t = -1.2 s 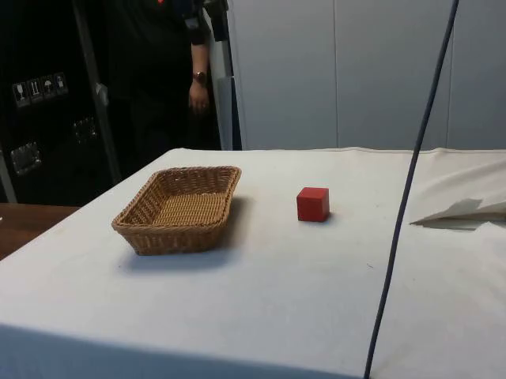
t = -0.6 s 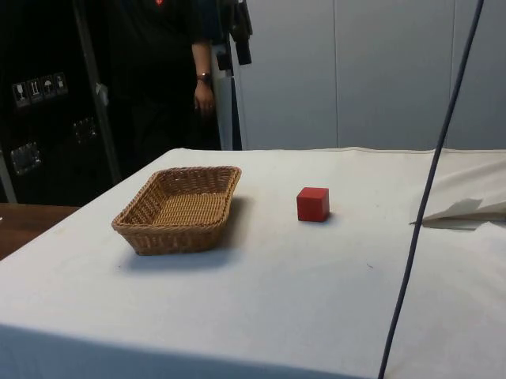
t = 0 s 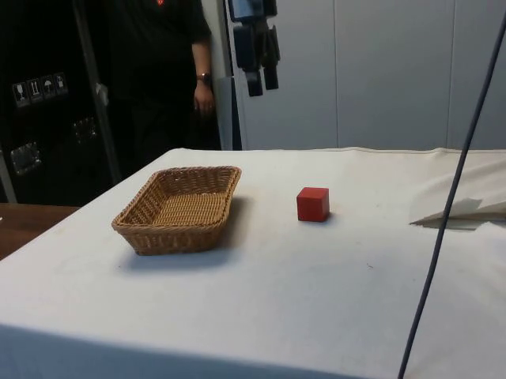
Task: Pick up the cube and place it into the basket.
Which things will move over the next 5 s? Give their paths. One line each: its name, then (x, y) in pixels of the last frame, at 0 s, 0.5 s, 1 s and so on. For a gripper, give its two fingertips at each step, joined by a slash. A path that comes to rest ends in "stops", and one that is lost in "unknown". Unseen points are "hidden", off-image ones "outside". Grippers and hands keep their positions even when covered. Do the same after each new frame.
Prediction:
robot gripper: (255, 95)/(272, 88) (278, 115)/(293, 107) (298, 137)/(310, 128) (303, 154)/(316, 142) (306, 170)/(320, 155) (306, 185)/(320, 167) (305, 198)/(320, 178) (307, 202)/(321, 182) (308, 207)/(323, 186) (310, 210)/(322, 189) (312, 214)/(321, 198)

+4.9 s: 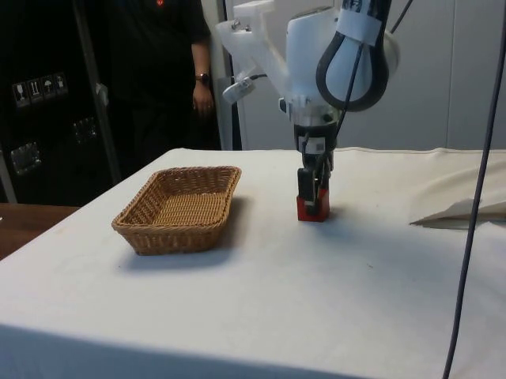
red cube: (313, 205) (313, 203) (294, 181) (275, 159) (255, 143) (231, 141) (204, 145) (187, 158) (183, 178) (182, 195) (183, 203)
robot gripper: (311, 214)/(321, 197) (312, 213)/(319, 201) (292, 191)/(300, 179) (271, 169)/(281, 157) (252, 154)/(262, 141) (227, 151)/(239, 138) (199, 156)/(213, 142) (182, 169)/(197, 154) (178, 190)/(193, 174) (177, 205)/(193, 187) (174, 210)/(196, 189)

